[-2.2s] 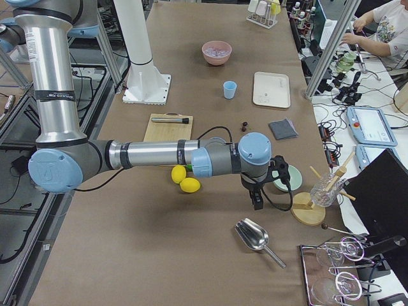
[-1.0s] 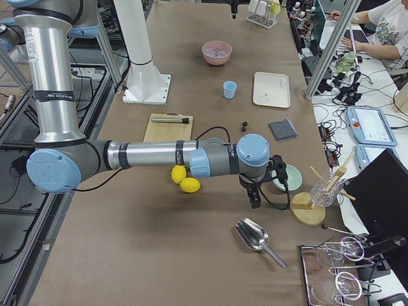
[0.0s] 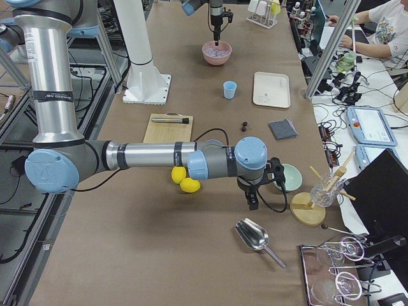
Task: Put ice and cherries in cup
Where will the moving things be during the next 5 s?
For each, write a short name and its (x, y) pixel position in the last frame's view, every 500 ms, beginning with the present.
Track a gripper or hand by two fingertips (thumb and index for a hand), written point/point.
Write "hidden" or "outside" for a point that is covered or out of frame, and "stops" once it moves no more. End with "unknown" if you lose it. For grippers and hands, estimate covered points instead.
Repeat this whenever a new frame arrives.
hand on the left: (333, 22)/(327, 20) (333, 22)/(327, 20) (333, 22)/(327, 20) (333, 22)/(327, 20) (333, 22)/(327, 20) (333, 22)/(327, 20) (336, 22)/(330, 20) (346, 23)/(341, 20) (356, 24)/(351, 21) (356, 27)/(352, 26) (356, 31)/(352, 31)
robot's left gripper: (218, 40)/(217, 46) (220, 44)/(219, 50) (217, 47)/(216, 53) (216, 49)/(215, 55) (216, 50)/(215, 55) (215, 51)/(214, 56) (214, 52)/(213, 56) (214, 53)/(213, 56) (219, 48)/(219, 50) (233, 43)/(232, 45) (239, 58)/(238, 60)

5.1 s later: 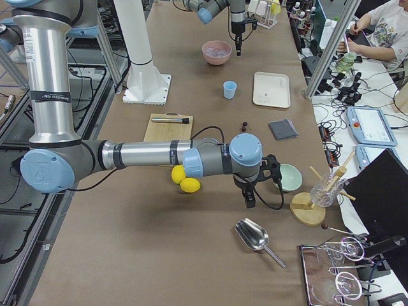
robot's left gripper: (238, 60)/(238, 62) (234, 77)/(233, 80) (231, 81)/(230, 84) (231, 83)/(230, 85) (237, 77)/(235, 83) (235, 51)/(233, 56) (225, 46)/(225, 52) (221, 52)/(221, 59) (220, 53)/(219, 59) stops
robot's right gripper: (242, 180)/(248, 203) (240, 189)/(245, 213) (235, 196)/(238, 220) (233, 194)/(237, 218) (232, 191)/(236, 215) (235, 185)/(240, 209) (238, 181)/(244, 204) (238, 181)/(244, 204) (237, 180)/(243, 204) (235, 181)/(240, 205) (232, 183)/(237, 206)

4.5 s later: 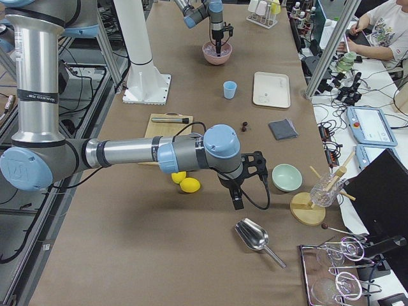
robot's left gripper: (219, 55)/(218, 59) (219, 55)/(219, 57) (223, 49)/(223, 50) (240, 54)/(239, 55) (239, 79)/(238, 81) (237, 83)/(236, 85) (236, 83)/(235, 85) (235, 79)/(233, 84) (229, 52)/(226, 59) (224, 47)/(220, 53) (226, 52)/(222, 58)
robot's right gripper: (234, 181)/(240, 205) (232, 183)/(237, 206) (233, 182)/(238, 205) (232, 182)/(237, 205) (226, 187)/(230, 211) (219, 194)/(220, 219) (217, 196)/(218, 221) (218, 194)/(219, 219) (219, 191)/(220, 216) (221, 188)/(223, 213) (221, 187)/(223, 212)

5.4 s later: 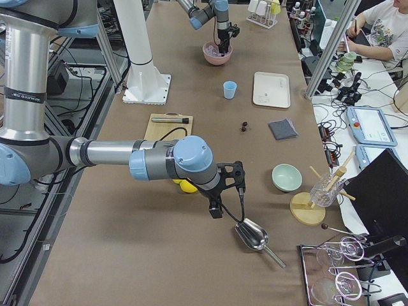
robot's left gripper: (226, 54)/(222, 58) (225, 56)/(223, 58) (226, 52)/(225, 53) (236, 50)/(234, 52) (238, 75)/(236, 77) (235, 83)/(233, 86) (234, 84)/(232, 87) (234, 79)/(230, 85) (241, 52)/(237, 58) (245, 23)/(242, 28) outside/(241, 5)
robot's right gripper: (219, 187)/(221, 212) (217, 187)/(219, 212) (217, 187)/(219, 211) (217, 186)/(219, 211) (215, 191)/(216, 217) (208, 197)/(208, 222) (204, 197)/(203, 223) (204, 197)/(203, 222) (208, 192)/(208, 218) (220, 177)/(222, 201) (237, 154)/(242, 175)

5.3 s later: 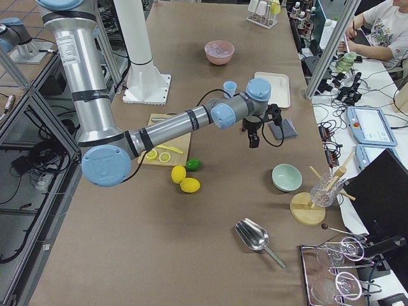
pair of dark cherries: (244, 126) (244, 126) (244, 126) (244, 126) (244, 126) (244, 126) (244, 127) (244, 127) (245, 120) (246, 113) (244, 104)
robot's right gripper: (247, 131)/(251, 148) (250, 113)/(254, 127) (248, 116)/(253, 129) (244, 118)/(249, 130) (242, 121)/(248, 132) (243, 123)/(248, 134) (243, 125)/(248, 134) (243, 126)/(246, 132) (243, 126)/(245, 130) (244, 115)/(245, 117) (241, 88)/(241, 91)

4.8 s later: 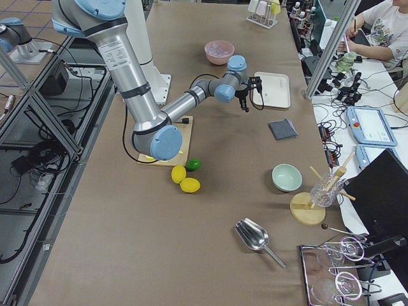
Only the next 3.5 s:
pair of dark cherries: (246, 109) (240, 97) (235, 85) hidden hidden hidden hidden hidden
robot's right gripper: (243, 99)/(244, 102) (236, 77)/(236, 79) (230, 76)/(230, 78) (229, 78)/(229, 82) (233, 75)/(233, 85) (263, 106)/(268, 119) (279, 137)/(288, 154) (274, 145)/(284, 163)

